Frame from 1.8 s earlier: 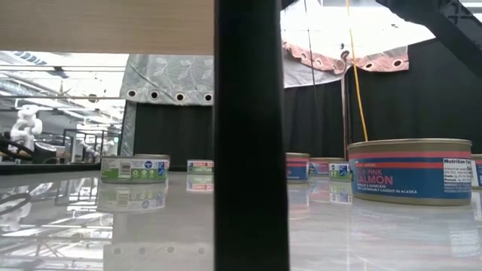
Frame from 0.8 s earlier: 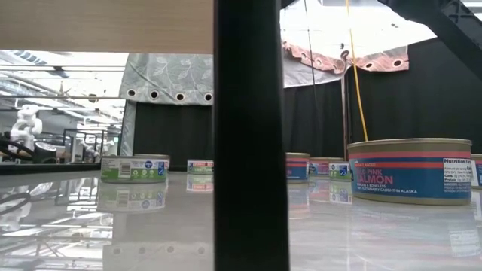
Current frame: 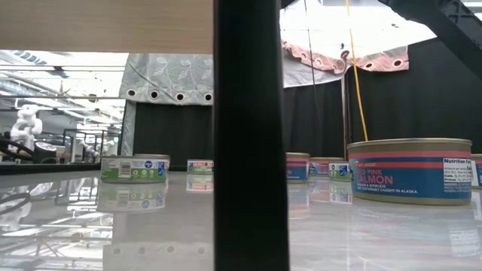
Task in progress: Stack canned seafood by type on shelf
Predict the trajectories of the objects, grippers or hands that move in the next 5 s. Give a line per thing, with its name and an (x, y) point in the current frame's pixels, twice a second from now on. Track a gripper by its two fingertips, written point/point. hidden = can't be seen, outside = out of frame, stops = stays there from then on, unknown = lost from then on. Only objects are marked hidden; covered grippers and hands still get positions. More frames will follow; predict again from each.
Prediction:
left gripper: outside outside outside outside outside outside outside (187, 67)/(197, 50) (177, 71)/(188, 55) (173, 76)/(186, 61) (171, 78)/(184, 64)
right gripper: outside outside outside (331, 26)/(320, 5) outside outside outside (361, 117)/(373, 114) (359, 147)/(374, 144) (358, 149)/(374, 146) (355, 156)/(374, 153)

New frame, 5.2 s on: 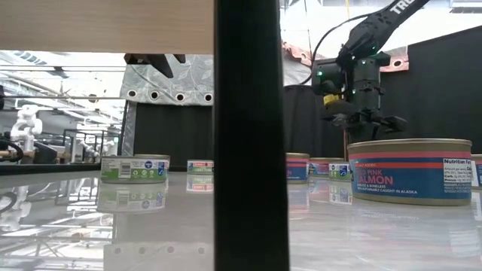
green-label tuna can: (344, 171) (349, 171) (354, 171) (359, 171) (360, 171) (361, 166) (361, 161) (370, 157) hidden hidden hidden
right gripper: (352, 160)/(374, 157) (354, 160)/(376, 156) (355, 160)/(378, 156) (357, 160)/(380, 155) (358, 160)/(382, 155) (358, 164)/(382, 159) (359, 169)/(382, 164) (361, 174)/(384, 170) (365, 172)/(391, 167) (374, 152)/(393, 148) (371, 159)/(392, 155)

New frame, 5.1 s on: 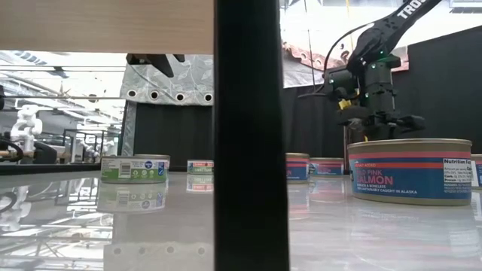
right gripper: (371, 160)/(392, 156) (366, 174)/(387, 170) (373, 172)/(394, 168) (384, 166)/(403, 162) (395, 160)/(413, 156) (386, 168)/(411, 162) (383, 176)/(406, 172) (399, 157)/(417, 152) (414, 159)/(429, 153) (416, 161)/(430, 154) (429, 169)/(444, 160)

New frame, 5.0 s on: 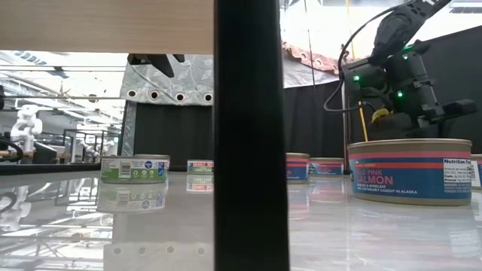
right gripper: (429, 169)/(444, 160) (424, 167)/(439, 160) (410, 162)/(426, 154) (409, 162)/(425, 154) (404, 157)/(419, 149) (399, 162)/(418, 156) (393, 171)/(415, 165) (386, 170)/(407, 164) (379, 153)/(397, 149) (380, 156)/(399, 151) (381, 161)/(401, 156)

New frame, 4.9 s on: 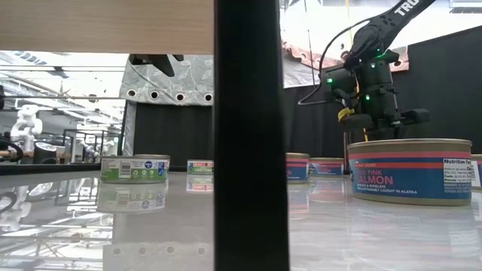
green-label tuna can: hidden hidden hidden (366, 172) (366, 172) (364, 171) (360, 171) (356, 171) (355, 171) hidden hidden
right gripper: (380, 160)/(400, 154) (384, 169)/(407, 163) (387, 174)/(412, 169) (380, 158)/(402, 153) (372, 152)/(391, 148) (368, 156)/(388, 152) (366, 160)/(387, 156) (365, 165)/(386, 161) (363, 161)/(384, 157) (373, 168)/(398, 164) (379, 162)/(405, 158)

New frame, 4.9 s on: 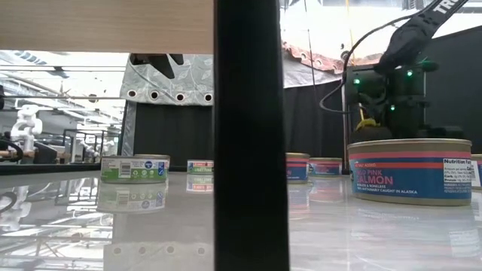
green-label tuna can: hidden (374, 159) (364, 158) (364, 154) (349, 126) (291, 27) hidden hidden hidden hidden hidden
right gripper: (383, 175)/(412, 172) (362, 108)/(378, 100) (360, 125)/(357, 115) (362, 140)/(359, 130) (349, 128)/(344, 117) (286, 32)/(279, 19) outside outside outside outside outside

